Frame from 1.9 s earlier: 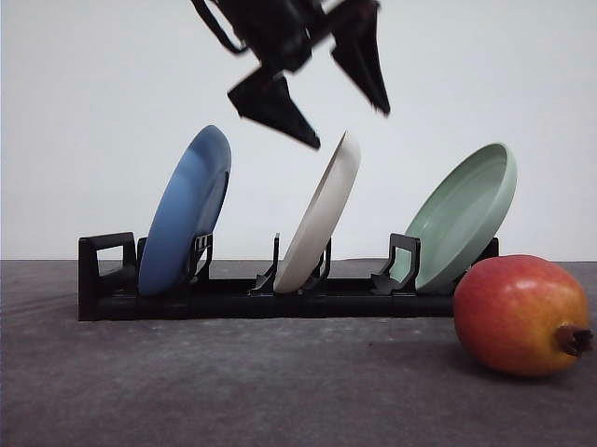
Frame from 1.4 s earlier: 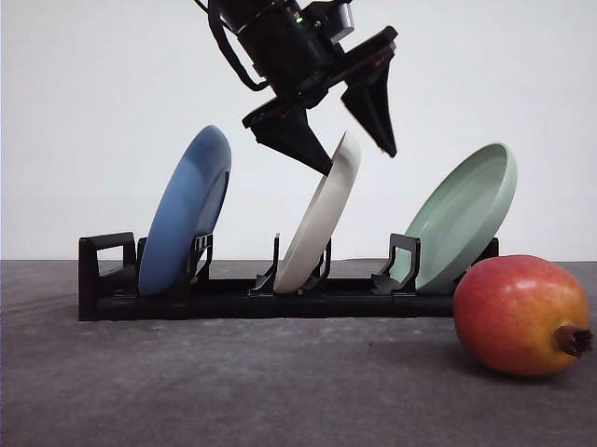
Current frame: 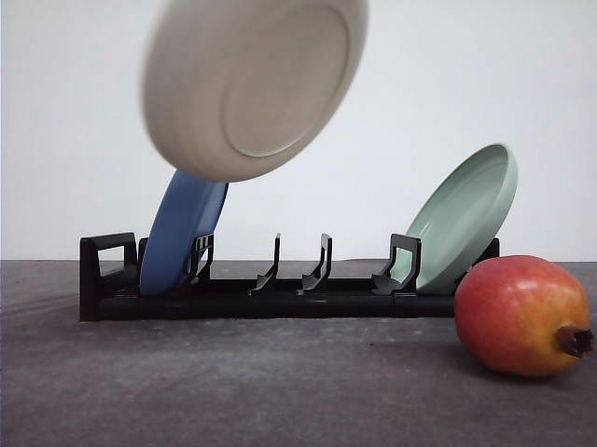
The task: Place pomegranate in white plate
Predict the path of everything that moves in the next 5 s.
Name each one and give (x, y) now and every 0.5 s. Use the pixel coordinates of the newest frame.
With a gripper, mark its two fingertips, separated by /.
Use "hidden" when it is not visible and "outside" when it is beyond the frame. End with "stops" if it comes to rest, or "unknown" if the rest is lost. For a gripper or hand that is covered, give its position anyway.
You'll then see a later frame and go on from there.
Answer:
white plate: (254, 76) (221, 189) (189, 301) (169, 370) (168, 371) stops
red pomegranate: (521, 316) (521, 316) (521, 316) (521, 316) (521, 316) (521, 316) (521, 316) (521, 316) (459, 280) (240, 248) (200, 312)
robot's left gripper: outside outside (302, 314)/(302, 314) outside (275, 342)/(376, 397) (132, 32)/outside outside outside outside outside outside
robot's right gripper: outside outside outside outside outside (500, 70)/(562, 132) (498, 238)/(581, 273) (473, 328)/(556, 358) (441, 288)/(484, 304) (171, 276)/(223, 291) (133, 343)/(198, 352)

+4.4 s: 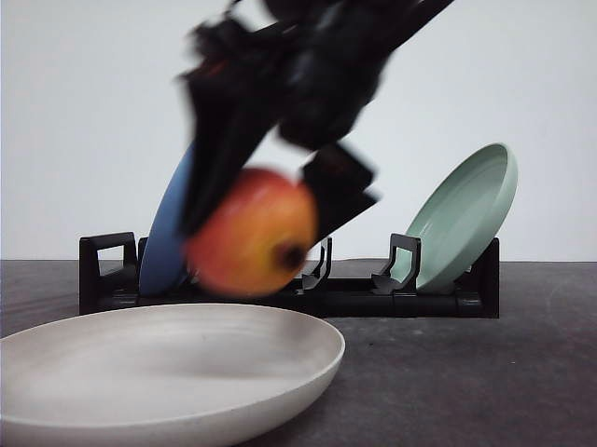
red pomegranate: (250, 233) (201, 310) (199, 320) stops
robot's right gripper: (212, 241)/(259, 260) (133, 341)/(195, 350) (102, 343)/(212, 357) (262, 44)/(340, 98) outside outside outside stops

